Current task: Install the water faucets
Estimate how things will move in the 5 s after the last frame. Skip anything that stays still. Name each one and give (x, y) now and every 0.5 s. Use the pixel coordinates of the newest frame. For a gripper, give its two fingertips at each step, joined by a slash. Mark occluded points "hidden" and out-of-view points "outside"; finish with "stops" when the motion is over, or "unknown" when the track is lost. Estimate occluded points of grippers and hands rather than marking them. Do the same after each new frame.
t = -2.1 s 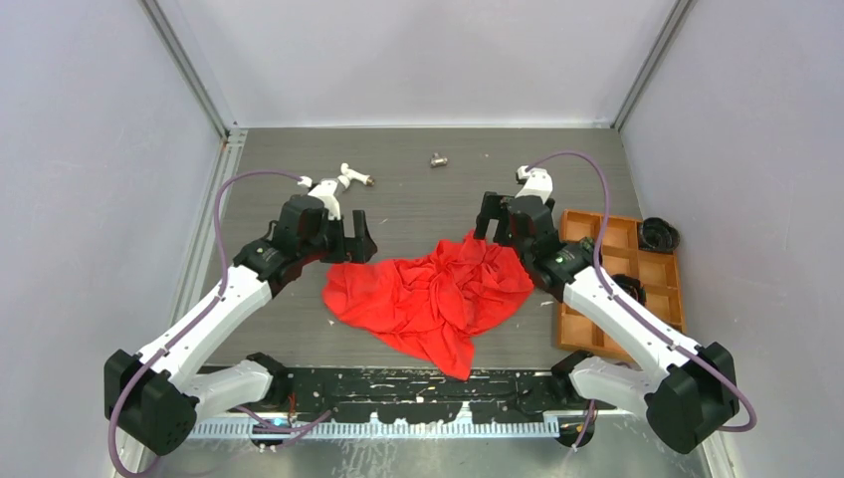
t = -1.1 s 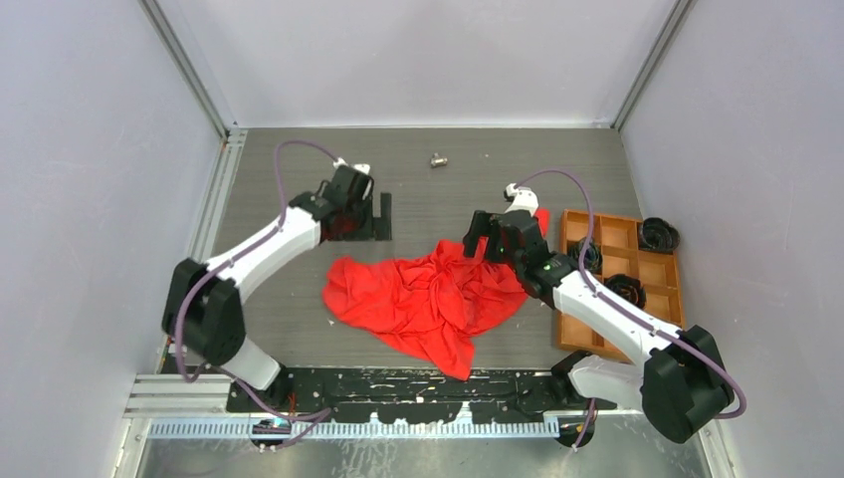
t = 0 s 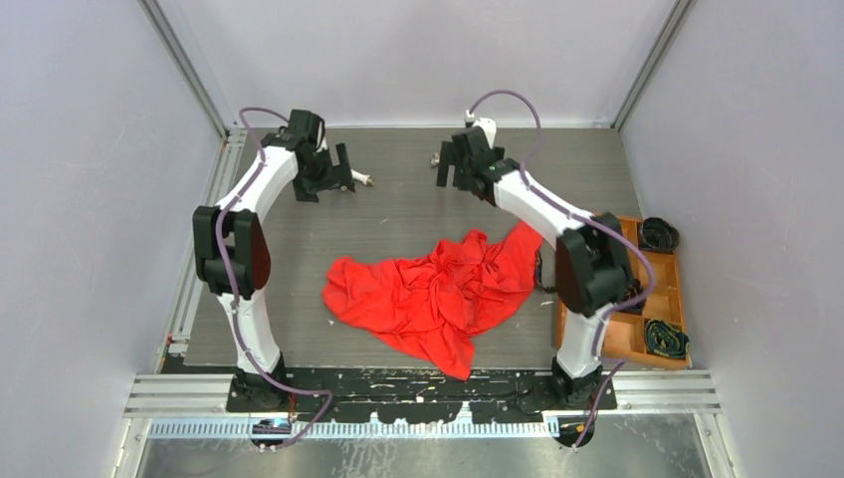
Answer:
small metal pipe fitting: (439, 161) hidden hidden hidden hidden (395, 238) (387, 240) (386, 240) (385, 240) (384, 234) (385, 210)
robot's left gripper: (322, 199)/(355, 189) (325, 212)/(358, 201) (326, 214)/(360, 203) (327, 220)/(361, 210) (324, 233)/(357, 221) (358, 238)/(374, 211) (377, 241)/(389, 215) (389, 240)/(394, 226) (388, 241)/(394, 223) (389, 234)/(390, 231) (383, 210)/(385, 207)
robot's right gripper: (448, 179)/(485, 182) (436, 164)/(468, 163) (423, 160)/(452, 159) (427, 163)/(443, 162) (405, 215)/(421, 214) (388, 236)/(398, 233) (383, 241)/(390, 236) (381, 237)/(387, 231) (380, 238)/(387, 233) (377, 236)/(387, 230) (403, 203)/(411, 215)

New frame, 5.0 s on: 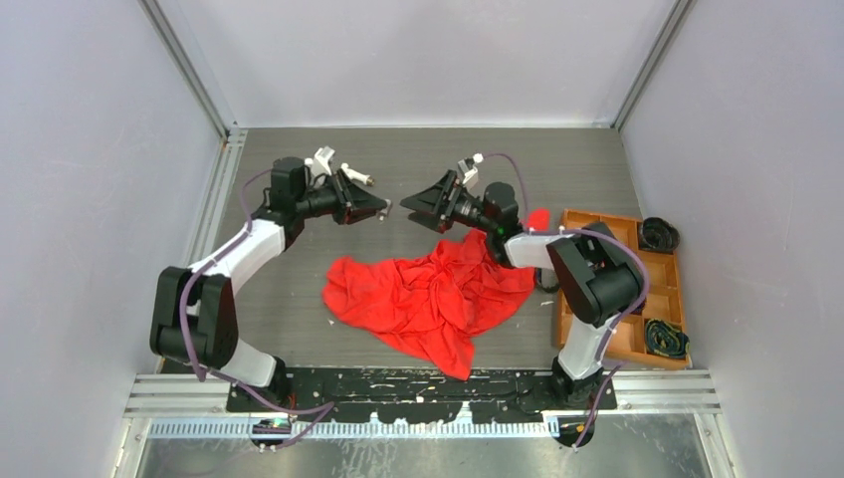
small metal pipe fitting: (385, 209) (385, 199) (386, 192) (387, 192) (389, 195) (396, 211) (395, 234) (392, 240) (393, 241) (390, 238) (384, 234)
robot's left gripper: (383, 208)/(385, 205) (385, 193)/(385, 191) (385, 190)/(385, 188) (385, 192)/(385, 190) (384, 196)/(385, 191) (366, 199)/(375, 188) (378, 233)/(390, 226) (389, 237)/(396, 229) (392, 238)/(397, 231) (394, 236)/(396, 235) (368, 217)/(373, 216)
robot's right gripper: (401, 203)/(408, 215) (394, 198)/(390, 213) (388, 196)/(384, 207) (382, 198)/(380, 203) (381, 201)/(380, 205) (399, 219)/(398, 222) (399, 241)/(397, 242) (397, 246)/(395, 248) (398, 249)/(395, 250) (397, 247)/(395, 249) (413, 196)/(426, 203)

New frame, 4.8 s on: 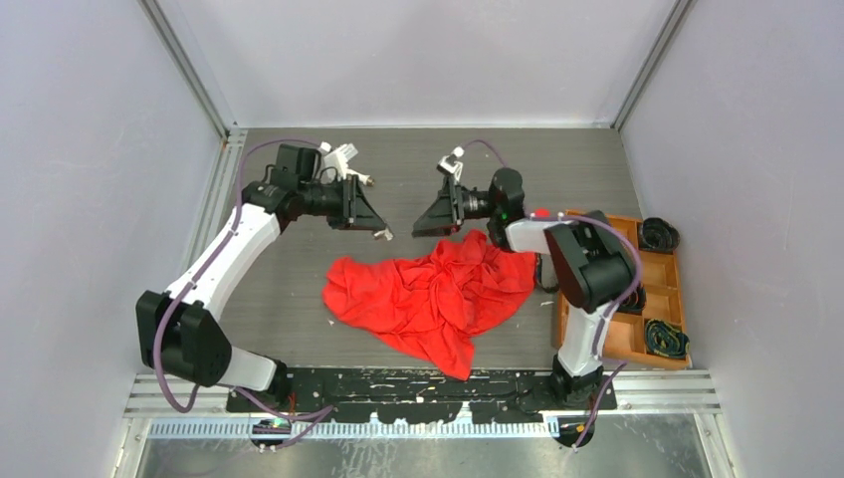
small metal pipe fitting: (384, 234) hidden hidden hidden (352, 217) (352, 217) (352, 217) (352, 217) hidden hidden (352, 217)
white plastic faucet: (353, 176) (353, 176) (353, 176) (353, 176) hidden (353, 176) (353, 178) (368, 185) (411, 204) (434, 211) (434, 211)
robot's left gripper: (380, 226)/(384, 225) (350, 212)/(356, 213) (345, 212)/(351, 212) (349, 213)/(355, 213) (334, 212)/(364, 209) (330, 168)/(366, 165) (327, 193)/(359, 192) (342, 184)/(355, 184) (396, 204)/(409, 203) (407, 211)/(440, 200) (332, 164)/(367, 146)
robot's right gripper: (414, 227)/(412, 233) (440, 181)/(467, 189) (449, 207)/(478, 214) (449, 209)/(479, 215) (449, 209)/(478, 215) (448, 211)/(477, 216) (448, 213)/(477, 218) (446, 209)/(476, 215) (462, 208)/(492, 217) (472, 214)/(500, 224) (416, 205)/(446, 213)

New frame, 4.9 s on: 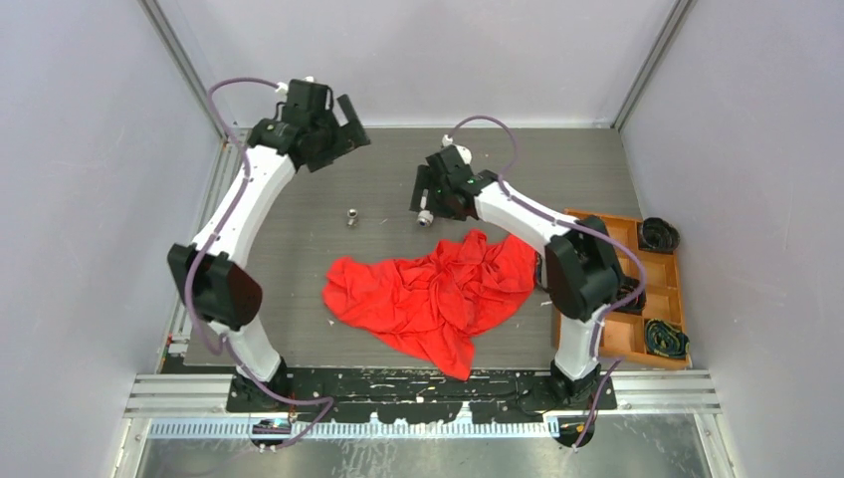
white plastic faucet: (434, 211) (434, 211) (422, 223) (426, 224) (431, 222) (437, 222) (448, 214) (452, 209) (438, 211) (412, 208) (408, 211)
robot's left gripper: (337, 159)/(371, 140) (327, 190)/(365, 178) (310, 188)/(347, 174) (313, 189)/(349, 174) (313, 192)/(349, 177) (312, 192)/(348, 177) (312, 193)/(348, 177) (314, 193)/(349, 178) (319, 194)/(355, 182) (366, 201)/(388, 186) (385, 212)/(398, 199)
robot's right gripper: (417, 207)/(447, 214) (416, 205)/(437, 213) (413, 217)/(421, 215) (433, 218)/(465, 205) (404, 227)/(416, 231) (414, 226)/(429, 234) (436, 205)/(457, 215) (447, 211)/(458, 212) (448, 226)/(459, 223) (417, 220)/(425, 214) (412, 226)/(418, 221)

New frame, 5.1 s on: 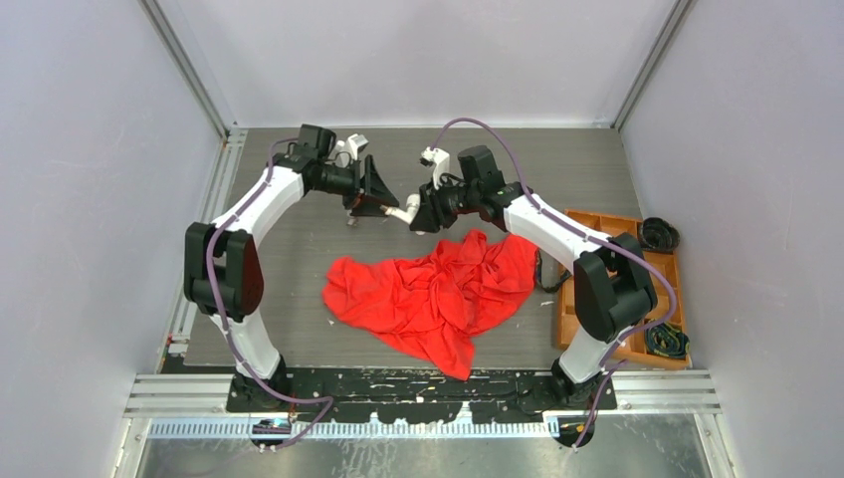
white plastic faucet: (407, 213) (410, 198) (412, 170) (415, 164) (414, 164) (414, 167) (413, 169) (413, 173) (420, 175) (463, 182) (487, 188)
robot's left gripper: (390, 213)/(399, 204) (398, 203)/(401, 199) (396, 171)/(397, 168) (398, 166)/(398, 163) (398, 170)/(398, 167) (397, 171)/(398, 168) (397, 175)/(397, 173) (396, 179)/(397, 177) (394, 181)/(398, 173) (342, 190)/(376, 186) (337, 226)/(365, 230)
robot's right gripper: (412, 227)/(418, 221) (422, 215)/(439, 205) (445, 174)/(449, 179) (416, 171)/(415, 174) (404, 169)/(404, 171) (402, 170)/(402, 171) (399, 172)/(399, 174) (398, 180)/(398, 181) (401, 180)/(400, 183) (461, 180)/(466, 183) (479, 196)/(488, 197)

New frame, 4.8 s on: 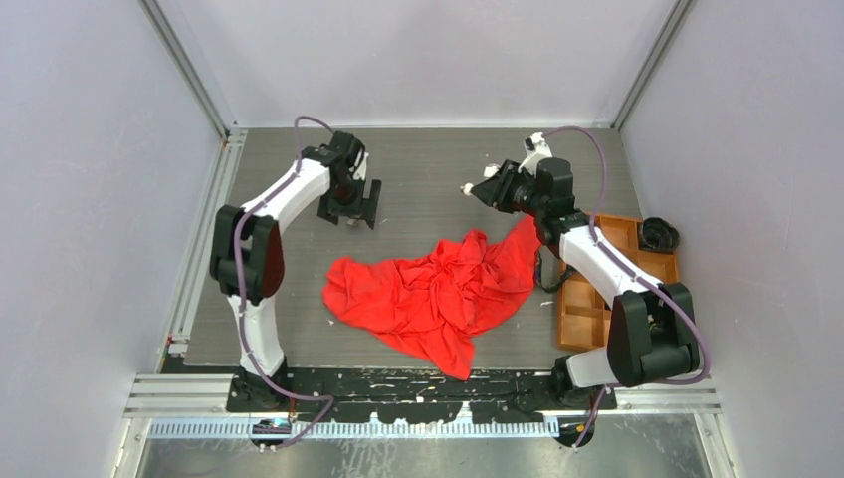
small metal pipe fitting: (352, 217) (352, 217) (352, 217) (352, 217) (352, 217) (353, 217) (355, 216) (371, 203) (385, 203) (393, 215) (396, 224)
white plastic faucet: (484, 185) (490, 191) (492, 195) (489, 198) (483, 199) (481, 200) (476, 202) (457, 222) (441, 238) (430, 238) (428, 235)
robot's left gripper: (339, 222)/(372, 225) (339, 216)/(364, 221) (343, 222)/(360, 226) (351, 222)/(359, 223) (353, 222)/(361, 223) (348, 221)/(364, 222) (355, 221)/(361, 221) (378, 197)/(384, 196) (391, 204)/(393, 200) (398, 216)/(398, 210) (400, 227)/(399, 223)
robot's right gripper: (474, 190)/(482, 192) (482, 200)/(491, 201) (485, 199)/(495, 200) (482, 206)/(492, 206) (471, 205)/(480, 204) (470, 208)/(479, 206) (469, 208)/(478, 207) (443, 224)/(452, 216) (437, 236)/(445, 224) (425, 238)/(431, 225) (426, 229)/(431, 217)

